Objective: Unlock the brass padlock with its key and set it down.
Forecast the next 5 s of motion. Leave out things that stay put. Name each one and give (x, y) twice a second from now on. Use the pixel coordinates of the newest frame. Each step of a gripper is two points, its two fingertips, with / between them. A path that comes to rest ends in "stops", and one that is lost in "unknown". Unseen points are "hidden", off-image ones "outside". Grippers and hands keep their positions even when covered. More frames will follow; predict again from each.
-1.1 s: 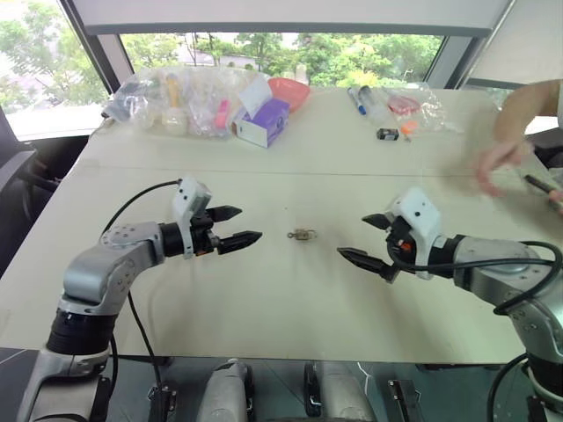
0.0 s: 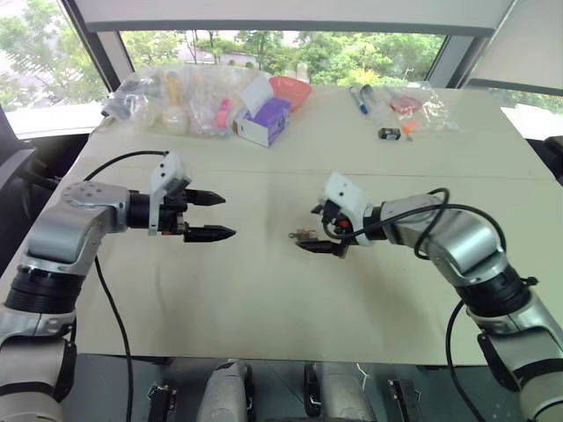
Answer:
brass padlock: (305, 235) (305, 235) (305, 235) (289, 196) (289, 181) (289, 181) (288, 180) (285, 177) (283, 173) stops
small silver key: (291, 235) (291, 235) (291, 234) (276, 194) (276, 180) (277, 179) (275, 179) (271, 175) (270, 171) hidden hidden
left gripper: (226, 200)/(237, 232) (229, 213)/(240, 244) (234, 213)/(247, 242) (265, 183)/(276, 197) (274, 174)/(279, 180) (276, 177)/(278, 180) (272, 175)/(276, 184) (269, 168)/(276, 183) (277, 164)/(282, 176) stops
right gripper: (311, 211)/(295, 244) (300, 218)/(294, 245) (298, 227)/(296, 238) (283, 187)/(280, 199) (281, 172)/(279, 186) (281, 172)/(278, 185) (281, 172)/(278, 185) (279, 169)/(276, 183) (283, 162)/(277, 182) (300, 151)/(282, 180) (317, 140)/(288, 179)

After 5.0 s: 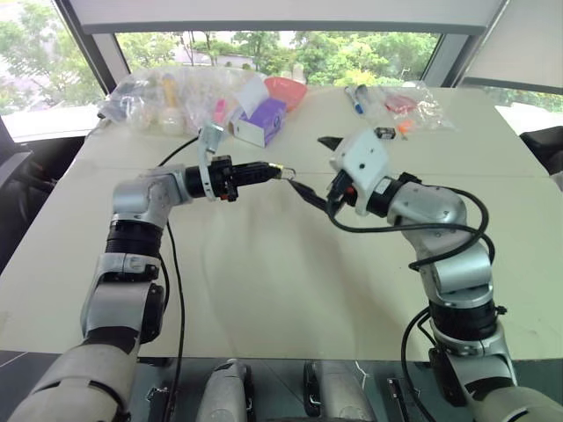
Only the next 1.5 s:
brass padlock: (282, 172) (281, 178) (290, 188) (325, 217)
left gripper: (278, 167)/(281, 172) (280, 171)/(284, 177) (290, 180)/(294, 186) (327, 207)/(328, 211)
right gripper: (317, 140)/(288, 179) (322, 142)/(292, 179) (331, 164)/(304, 201) (361, 228)/(337, 260)

